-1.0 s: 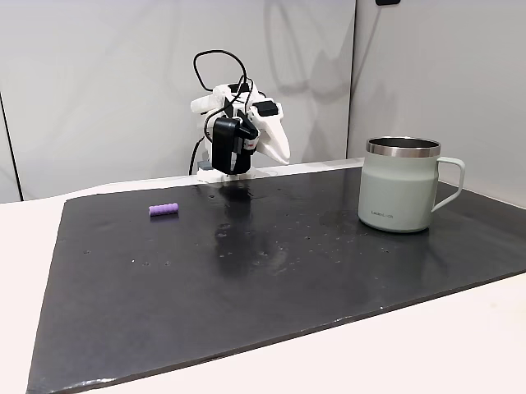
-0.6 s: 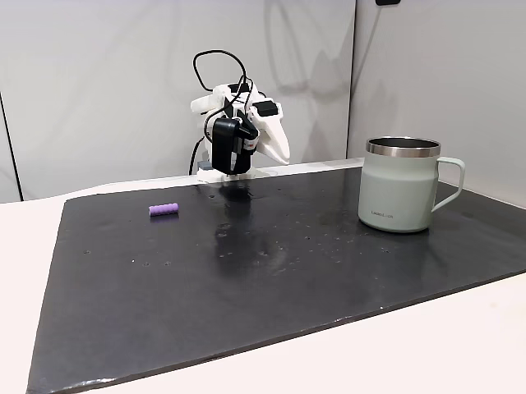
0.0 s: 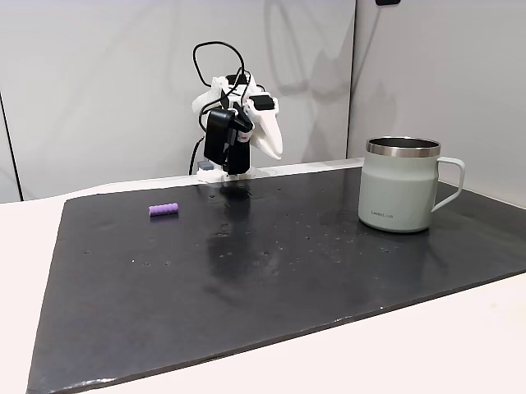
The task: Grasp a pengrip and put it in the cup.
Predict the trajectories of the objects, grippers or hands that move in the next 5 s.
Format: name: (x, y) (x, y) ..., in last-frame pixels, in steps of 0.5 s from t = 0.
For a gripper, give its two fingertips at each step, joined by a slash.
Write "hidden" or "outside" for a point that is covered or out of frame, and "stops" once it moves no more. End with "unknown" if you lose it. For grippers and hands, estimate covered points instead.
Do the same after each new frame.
purple pen grip: (164, 209) (164, 209) (164, 209) (164, 209) (164, 209) (164, 209) (164, 209) (164, 209) (164, 209) (162, 199) (160, 182)
white robot gripper: (280, 154)/(279, 158) (252, 106)/(251, 111) (242, 76)/(240, 81) (204, 92)/(203, 94) (189, 112)/(186, 115) (174, 133)/(169, 136) (167, 155)/(161, 156) (166, 179)/(159, 176) (166, 202)/(157, 196) (165, 201)/(157, 195) (163, 184)/(157, 179)

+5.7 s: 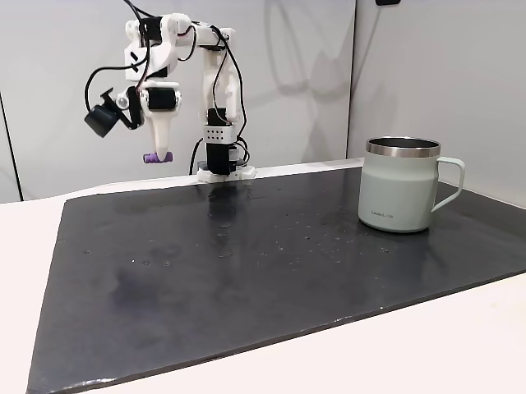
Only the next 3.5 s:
purple pen grip: (158, 158) (173, 104) (221, 81) (293, 66) (360, 77) hidden hidden hidden
white robot gripper: (162, 160)/(159, 156) (177, 107)/(175, 103) (225, 83)/(220, 80) (298, 67)/(288, 67) (365, 77)/(353, 78) (402, 67)/(379, 83) (432, 50)/(395, 86) (450, 40)/(404, 87)

